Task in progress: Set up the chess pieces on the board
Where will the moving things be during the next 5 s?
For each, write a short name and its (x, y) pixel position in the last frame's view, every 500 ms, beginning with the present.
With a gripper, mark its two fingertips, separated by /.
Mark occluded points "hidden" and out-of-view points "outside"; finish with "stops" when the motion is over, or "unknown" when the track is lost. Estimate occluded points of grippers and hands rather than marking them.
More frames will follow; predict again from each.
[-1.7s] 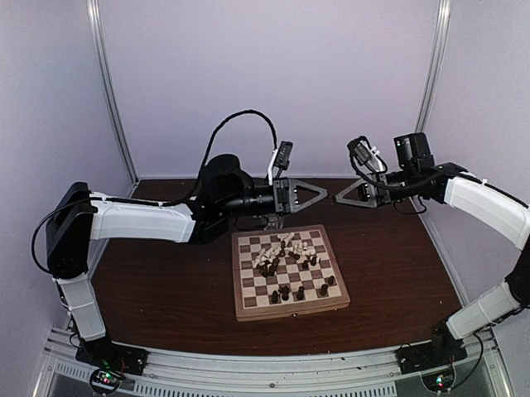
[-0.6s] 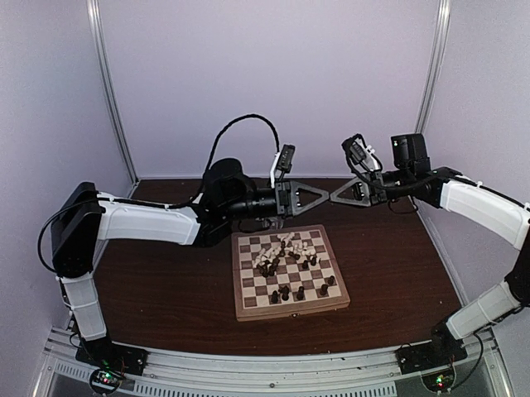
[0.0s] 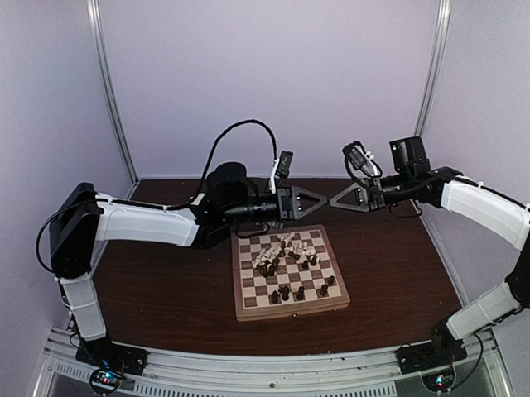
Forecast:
dark chess pawn: (330, 202) (335, 205) (338, 212) (333, 224) (326, 237) (323, 242) stops
robot's left gripper: (320, 201)/(325, 199) (297, 202)/(307, 203) (246, 193)/(260, 198) (228, 202)/(243, 209) stops
robot's right gripper: (330, 204)/(330, 204) (339, 207)/(339, 206) (344, 213)/(345, 212) (334, 226)/(335, 224) (329, 237)/(329, 234) (327, 242)/(326, 239) stops

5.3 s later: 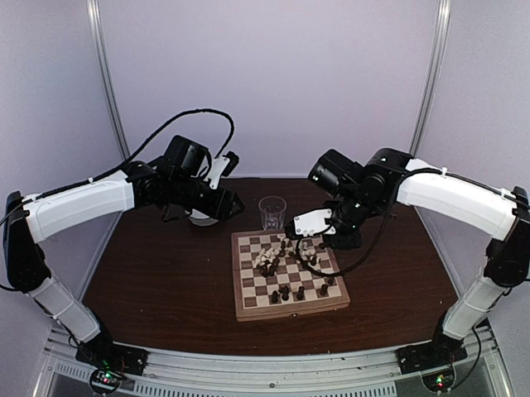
dark chess pawn: (322, 246) (319, 256) (318, 265) (319, 273) (320, 281) stops
robot's left gripper: (228, 202)/(243, 209) (227, 202)/(243, 208) (225, 197)/(241, 203) (225, 197)/(241, 203) (226, 197)/(241, 203) (226, 197)/(242, 204) (227, 197)/(242, 204) (226, 200)/(242, 206) (227, 207)/(242, 214) (229, 210)/(243, 216) (225, 224)/(238, 230)
robot's right gripper: (327, 244)/(326, 241) (322, 252)/(321, 249) (315, 273)/(314, 271) (319, 276)/(318, 273) (321, 278)/(320, 276) (323, 282)/(322, 277) (324, 282)/(322, 275) (324, 273)/(321, 264) (335, 257)/(332, 243) (359, 235)/(362, 218) (363, 235)/(380, 210)

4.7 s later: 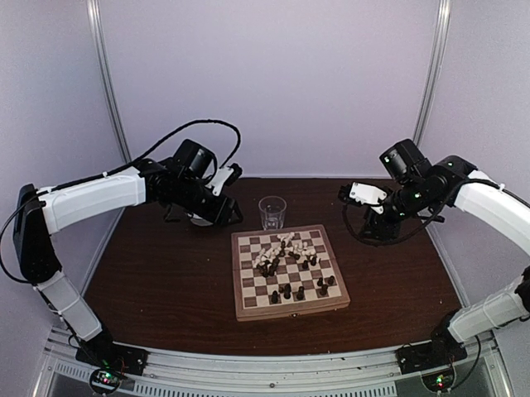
dark chess pawn: (265, 271) (265, 271) (265, 271) (265, 271) (265, 271) (265, 271) (265, 271) (265, 269) (264, 257) (278, 250) (299, 254)
robot's left gripper: (227, 214)/(241, 220) (221, 232)/(234, 238) (234, 249)/(246, 255) (254, 255)/(266, 262) (261, 262)/(270, 269) (263, 266)/(273, 273) (264, 268)/(270, 274) (265, 270)/(267, 272) (261, 255)/(264, 257) (273, 246)/(275, 247) (293, 247)/(295, 248)
robot's right gripper: (361, 235)/(366, 218) (369, 231)/(390, 211) (363, 241)/(378, 222) (361, 246)/(374, 227) (361, 247)/(373, 227) (361, 247)/(373, 228) (361, 248)/(373, 229) (361, 248)/(373, 229) (361, 248)/(371, 231) (337, 237)/(342, 226) (361, 229)/(369, 215)

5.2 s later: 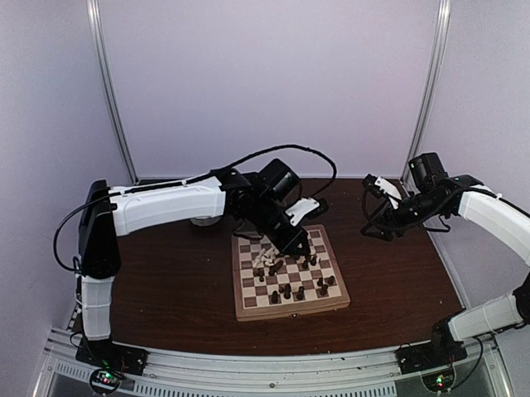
dark chess pawn: (307, 256) (310, 267) (308, 274) (307, 280) stops
robot's left gripper: (306, 252)/(308, 254) (310, 266)/(311, 268) (309, 274)/(310, 276) (308, 278)/(310, 280) (308, 279)/(310, 281) (307, 279)/(311, 284) (304, 275)/(311, 283) (272, 241)/(281, 249) (263, 253)/(273, 262) (267, 264)/(274, 270) (272, 267)/(275, 269)

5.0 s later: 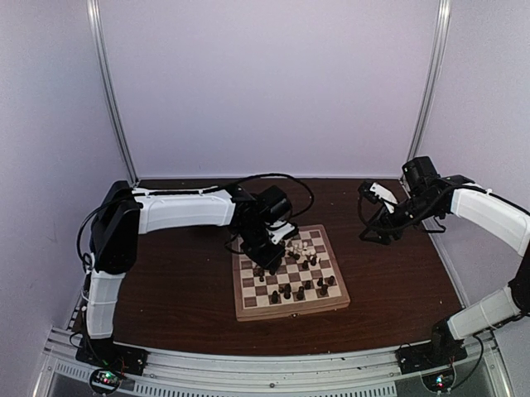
dark chess rook: (272, 270) (275, 264) (281, 250) (262, 274) (252, 290) (250, 297) stops
robot's left gripper: (272, 267)/(275, 269) (275, 260)/(278, 262) (279, 246)/(282, 248) (254, 258)/(257, 260) (251, 291)/(253, 294) (250, 295)/(252, 299) (248, 295)/(251, 300) (248, 289)/(255, 299) (251, 222)/(263, 230) (252, 247)/(264, 253) (244, 252)/(256, 258)
robot's right gripper: (361, 237)/(369, 225) (360, 239)/(367, 226) (338, 242)/(341, 233) (347, 246)/(351, 234) (349, 247)/(354, 234) (349, 247)/(355, 235) (349, 247)/(355, 235) (350, 247)/(354, 235) (349, 248)/(354, 236) (326, 263)/(328, 252) (315, 259)/(318, 251)

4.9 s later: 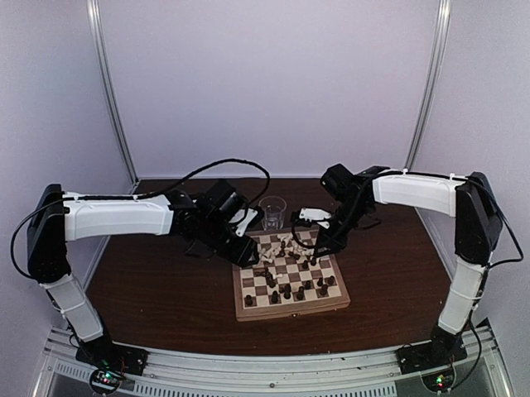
dark chess pawn: (313, 261) (313, 261) (312, 259) (311, 255) (305, 262) (299, 275) (297, 281) (297, 284) stops
robot's left gripper: (245, 255)/(258, 261) (240, 253)/(253, 259) (240, 254)/(253, 259) (240, 254)/(253, 259) (240, 253)/(252, 258) (236, 252)/(249, 257) (233, 254)/(246, 259) (230, 252)/(242, 258) stops
robot's right gripper: (316, 256)/(318, 248) (316, 260)/(318, 253) (314, 261)/(315, 256) (314, 258)/(314, 257) (310, 257)/(310, 255) (297, 274)/(297, 272) (298, 278)/(298, 277) (299, 283)/(299, 281) stops

